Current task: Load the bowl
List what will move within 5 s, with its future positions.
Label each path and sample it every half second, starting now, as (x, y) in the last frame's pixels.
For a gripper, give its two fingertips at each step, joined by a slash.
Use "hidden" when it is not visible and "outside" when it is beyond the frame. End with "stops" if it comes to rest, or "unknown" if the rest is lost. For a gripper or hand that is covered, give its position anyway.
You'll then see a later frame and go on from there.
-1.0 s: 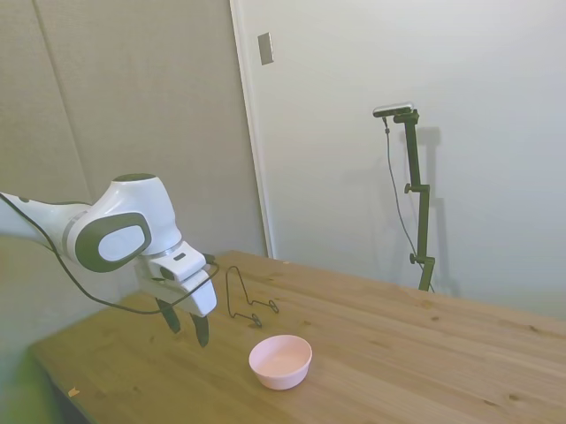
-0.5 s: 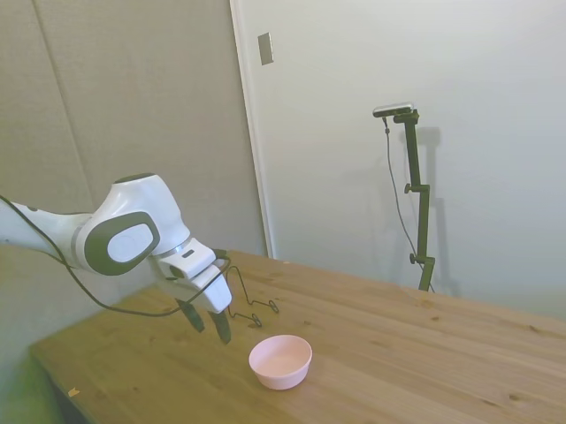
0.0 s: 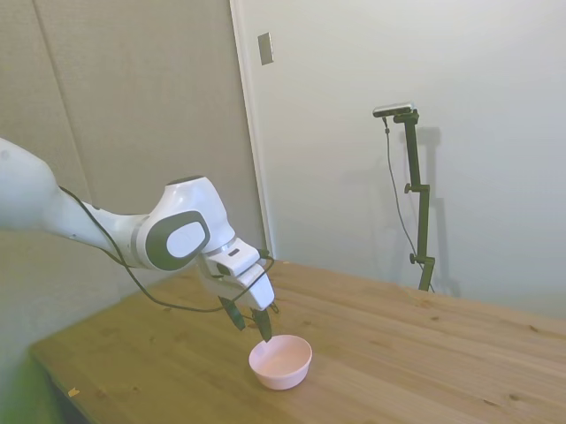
pink bowl: (280, 362) (280, 362) (280, 362) (282, 364) (279, 359) (270, 299) (267, 284) (259, 281) (254, 279) (256, 284) (252, 285)
gripper: (268, 337)/(244, 327) (272, 355)/(249, 343) (273, 366)/(255, 355) (276, 368)/(261, 358) (270, 353)/(267, 351) (257, 293)/(257, 293) (252, 274)/(252, 274) (235, 270)/(235, 270) (237, 269)/(237, 269) (240, 272)/(240, 272) (235, 273)/(235, 273)

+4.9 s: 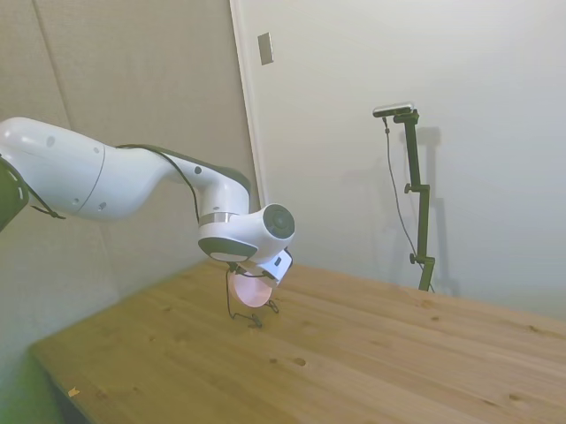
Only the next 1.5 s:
gripper: (236, 272)/(236, 272) (234, 276)/(234, 276) (237, 280)/(237, 280) (244, 284)/(236, 277)

